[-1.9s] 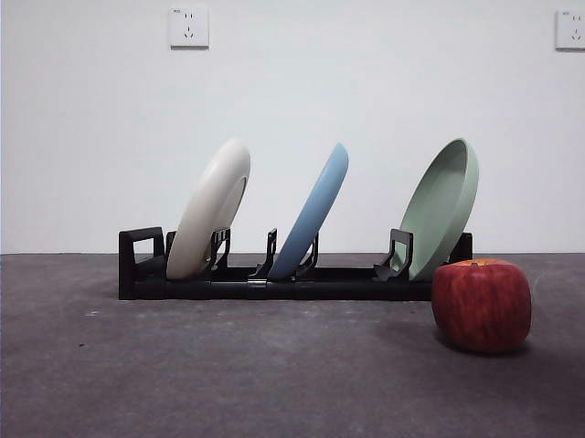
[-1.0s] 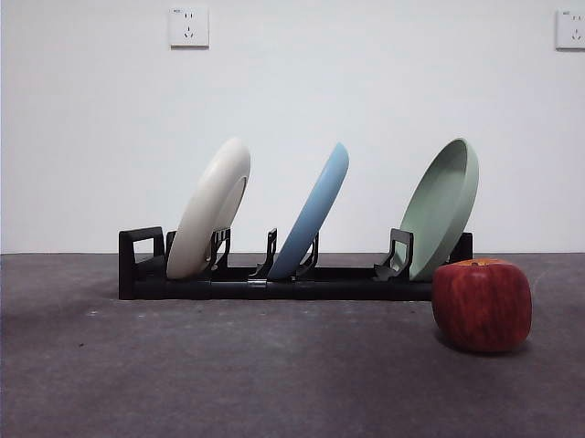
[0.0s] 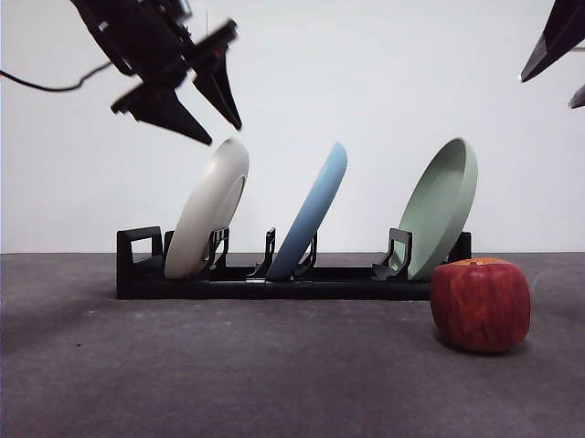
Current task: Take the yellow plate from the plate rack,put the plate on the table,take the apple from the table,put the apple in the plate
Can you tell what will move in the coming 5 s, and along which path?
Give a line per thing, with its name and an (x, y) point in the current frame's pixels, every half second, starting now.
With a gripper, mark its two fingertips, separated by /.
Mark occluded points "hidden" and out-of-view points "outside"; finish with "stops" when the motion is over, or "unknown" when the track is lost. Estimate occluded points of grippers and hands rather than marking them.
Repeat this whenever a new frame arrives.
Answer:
pale cream plate: (208, 209) (207, 207) (142, 97) (155, 91) (224, 251) (258, 338) stops
red apple: (482, 306) (482, 306) (482, 306) (482, 306) (482, 306) (482, 306) (482, 306) (483, 297) (486, 268) (312, 113) (277, 285)
left gripper: (210, 142)/(240, 128) (233, 149)/(240, 151) (195, 43)/(201, 44) (227, 39)/(234, 41) (301, 242)/(307, 252) (321, 213)/(366, 222) outside outside outside outside outside
right gripper: (521, 79)/(570, 106) (521, 79)/(570, 106) (523, 85)/(573, 111) (523, 85)/(572, 111) (524, 85)/(573, 112) (501, 46)/(568, 83) (437, 112)/(513, 140) (421, 263)/(500, 260) (436, 280)/(511, 264) (265, 114)/(339, 131) (230, 300)/(310, 285)

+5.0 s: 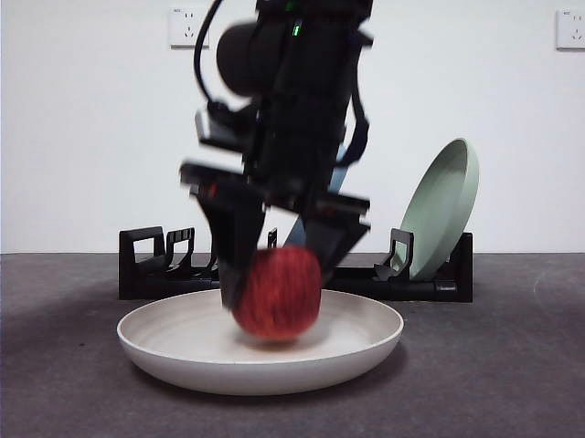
red apple: (276, 293) (276, 303) (272, 303) (267, 303) stops
right gripper: (229, 308)/(309, 292) (227, 321)/(311, 300) (216, 312)/(313, 298) (234, 228)/(325, 230) (317, 104)/(381, 115) outside (530, 136)/(583, 147) (530, 140)/(583, 150) stops

